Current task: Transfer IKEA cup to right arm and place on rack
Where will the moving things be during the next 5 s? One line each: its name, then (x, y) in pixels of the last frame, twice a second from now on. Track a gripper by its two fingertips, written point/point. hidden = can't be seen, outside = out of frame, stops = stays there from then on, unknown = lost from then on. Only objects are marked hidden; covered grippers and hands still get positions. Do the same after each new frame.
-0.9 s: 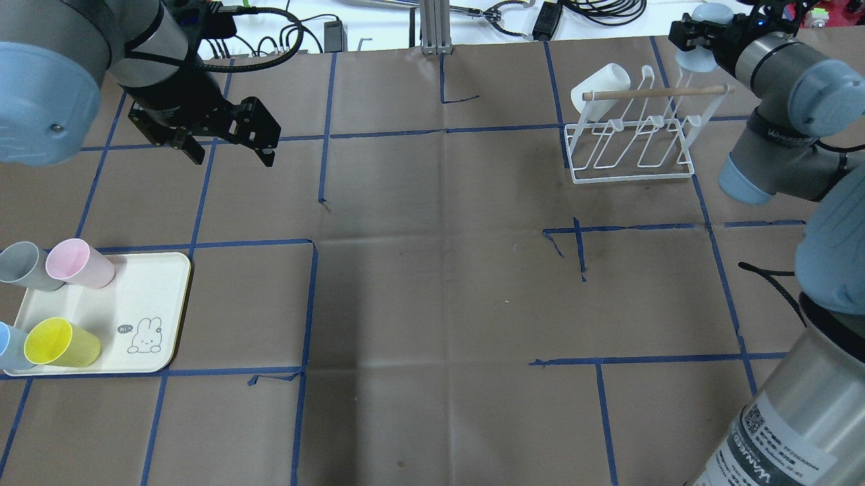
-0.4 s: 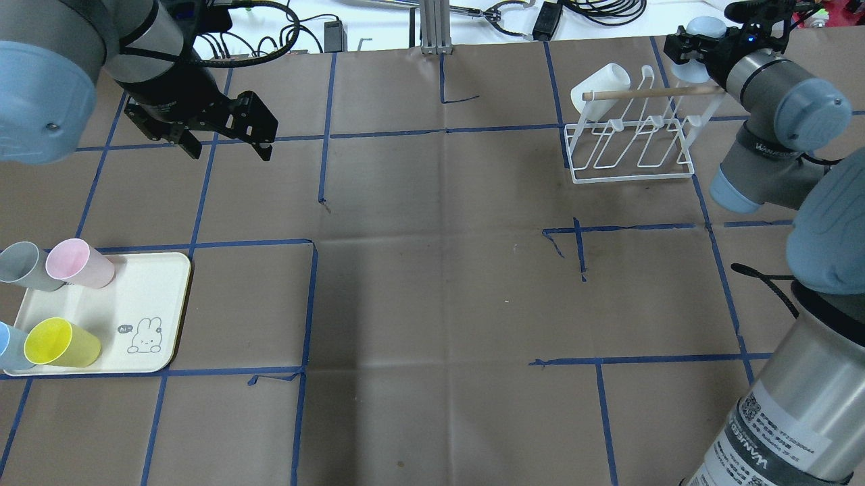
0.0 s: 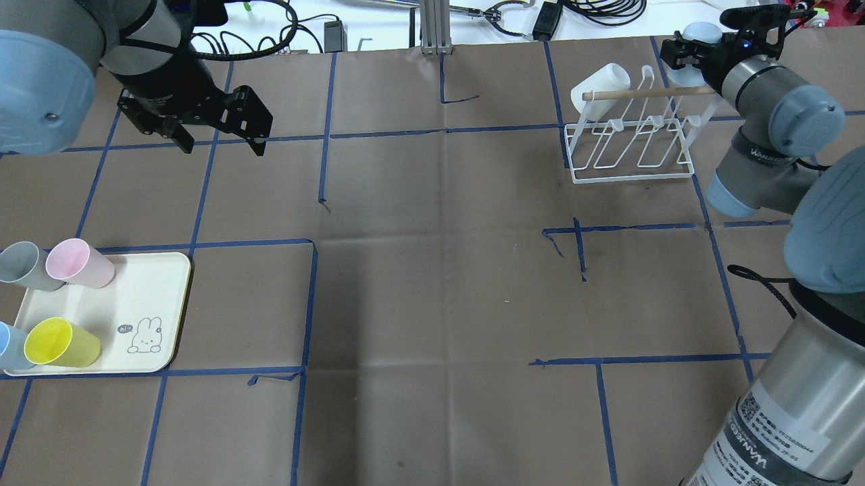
light blue cup: (693, 55) (678, 85) (676, 86) (676, 85) (676, 85) (676, 85) hidden hidden hidden hidden hidden
robot's right gripper: (674, 35)/(705, 32) (667, 41)/(713, 39) (685, 13)/(738, 11) (706, 25)/(764, 26) (673, 86)/(739, 88) (621, 141)/(698, 144) (579, 162)/(656, 164) (572, 170)/(648, 174) (568, 184)/(639, 189) (572, 181)/(643, 186) (573, 174)/(644, 179)

